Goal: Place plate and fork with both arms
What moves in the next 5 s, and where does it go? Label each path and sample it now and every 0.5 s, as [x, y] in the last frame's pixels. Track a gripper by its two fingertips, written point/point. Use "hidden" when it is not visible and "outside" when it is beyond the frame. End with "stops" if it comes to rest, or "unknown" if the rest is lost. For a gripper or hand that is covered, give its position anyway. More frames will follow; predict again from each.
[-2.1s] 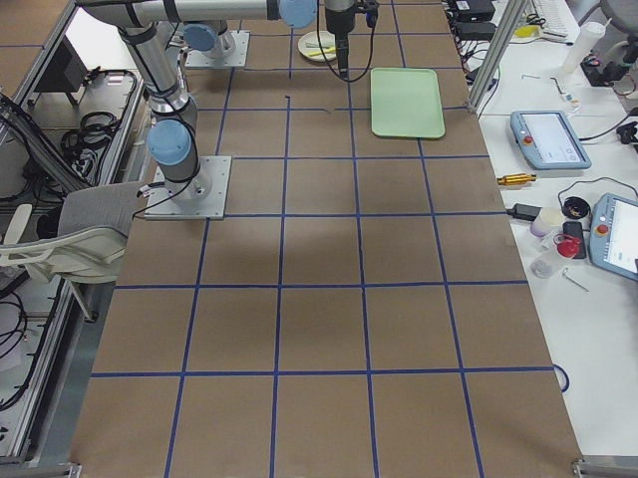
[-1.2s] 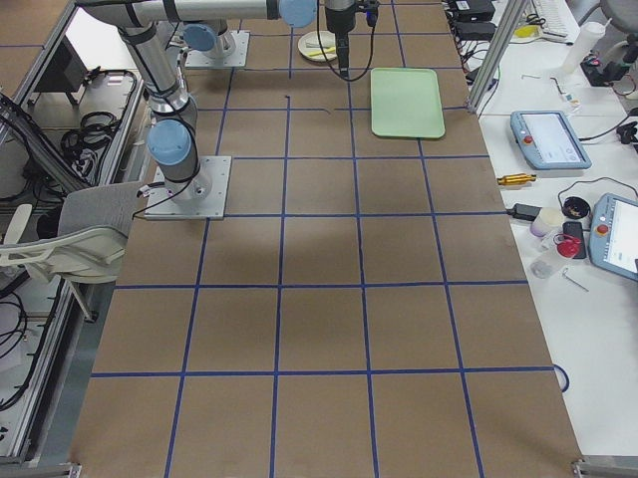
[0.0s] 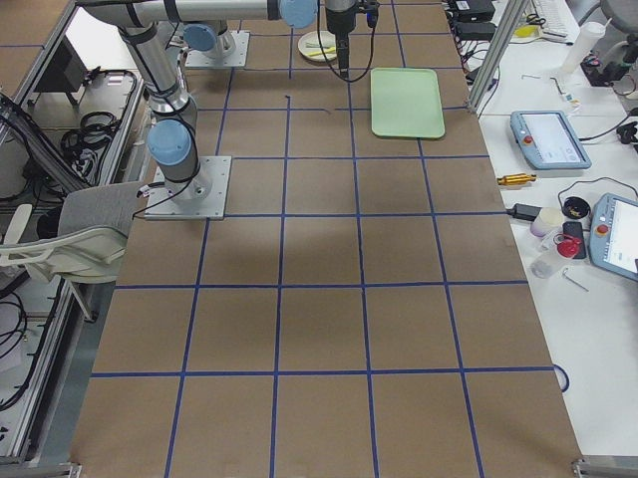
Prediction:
white round plate: [319, 46] [319, 46] [319, 46] [319, 46] [319, 46] [328, 44] [338, 41] [364, 48] [394, 61] [401, 76] [408, 90]
yellow plastic fork: [320, 51] [320, 51] [320, 51] [320, 51] [320, 51] [328, 49] [337, 46] [362, 54] [392, 68] [399, 82] [407, 95]
pale green spoon: [321, 45] [321, 45] [321, 45] [321, 45] [321, 45] [329, 43] [338, 40] [363, 47] [392, 61] [399, 76] [406, 90]
robot's left gripper: outside outside [326, 9]/[328, 20] [316, 23]/[317, 32] [313, 33]/[314, 38] [314, 37]/[314, 38] [326, 32]/[327, 33] [356, 26]/[357, 27] [390, 50]/[391, 50] [402, 72]/[403, 73] [397, 66]/[401, 70]

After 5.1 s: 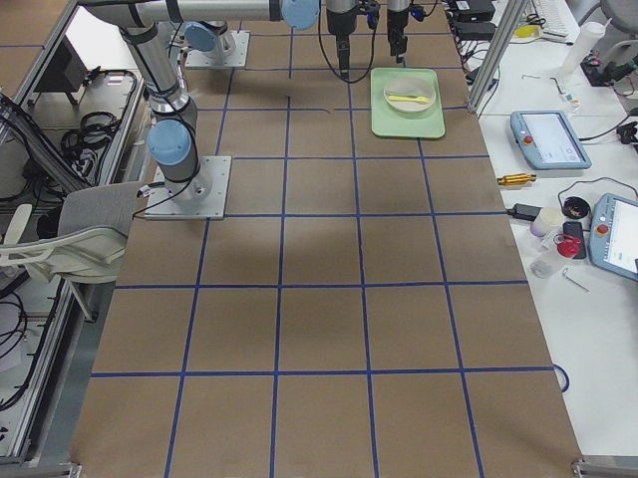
robot's left gripper: [394, 56]/[399, 61] [368, 3]/[375, 14] outside/[341, 3] outside/[330, 7] stops
robot's right gripper: [343, 60]/[344, 78] [344, 60]/[345, 78] [345, 60]/[347, 79] [383, 48]/[387, 65] [399, 61]/[401, 78] [397, 84]/[398, 97] [397, 89]/[398, 99] [399, 92]/[400, 101] [401, 96]/[401, 104] stops

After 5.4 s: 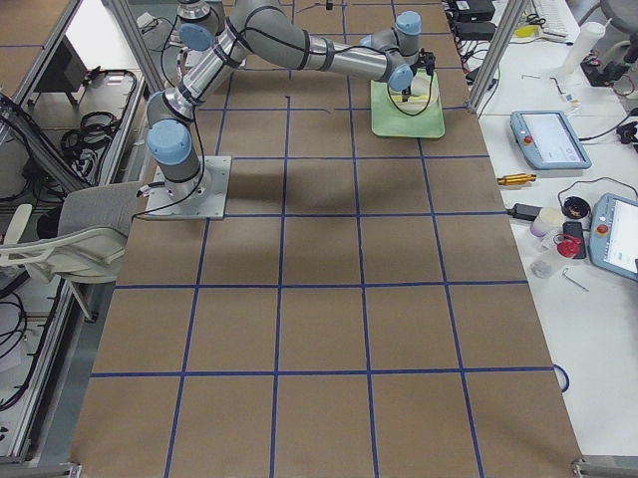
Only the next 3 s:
yellow plastic fork: [410, 99] [414, 110] [415, 120] [412, 126] stops
robot's right gripper: [404, 98]/[405, 101] [412, 101]/[412, 104] [407, 121]/[407, 125] [399, 107]/[401, 120] [377, 74]/[378, 92] [351, 61]/[351, 80] [345, 57]/[345, 75]

